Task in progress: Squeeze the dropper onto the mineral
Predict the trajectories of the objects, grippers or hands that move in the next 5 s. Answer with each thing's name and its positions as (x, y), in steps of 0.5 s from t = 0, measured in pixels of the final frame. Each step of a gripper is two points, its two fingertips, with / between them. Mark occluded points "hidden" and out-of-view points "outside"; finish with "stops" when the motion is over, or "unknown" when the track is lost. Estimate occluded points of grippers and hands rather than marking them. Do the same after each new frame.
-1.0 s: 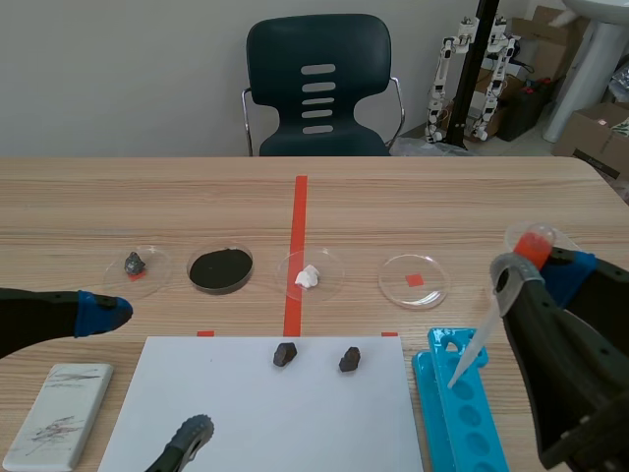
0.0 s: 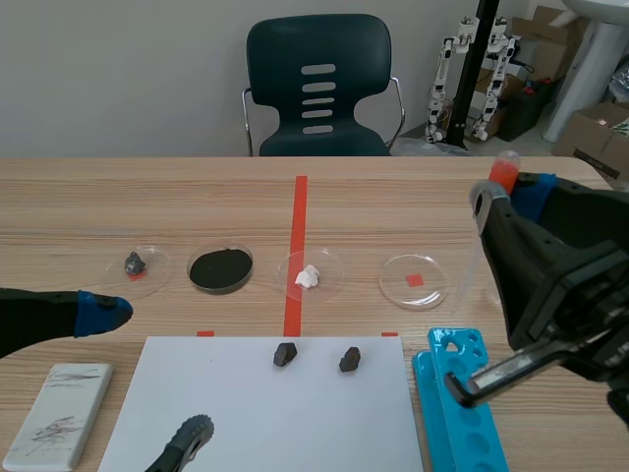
clear plastic dropper with red bulb: (486, 224) (408, 211) (331, 198) (299, 198) (297, 207) (297, 212) stops
robot's right gripper: (489, 194)/(506, 187) (365, 144)/(376, 138) (287, 166)/(296, 162) (293, 173)/(302, 169) (290, 182)/(299, 178) (290, 190)/(299, 185) (291, 189)/(298, 185) (292, 187)/(297, 185) (293, 187)/(296, 185) stops

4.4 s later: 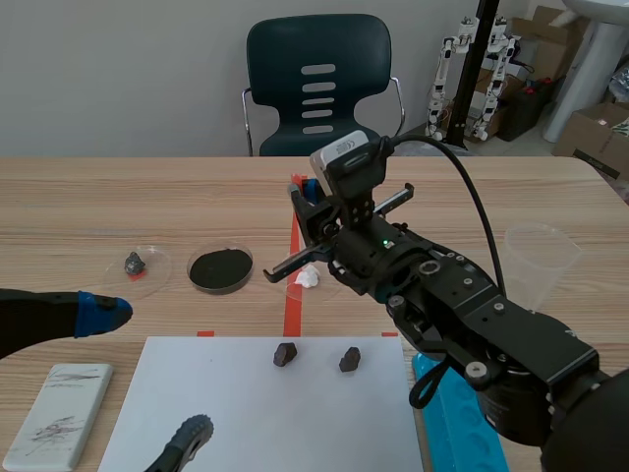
clear plastic dropper with red bulb: (302, 217) (302, 215) (302, 213) (302, 210) (371, 246) (428, 299) (453, 349) (453, 355) stops
robot's right gripper: (297, 185)/(299, 183) (297, 184)/(299, 183) (297, 185)/(300, 183) (299, 177)/(302, 175) (371, 148)/(377, 145) (456, 271)/(462, 268) (471, 333)/(478, 330) stops

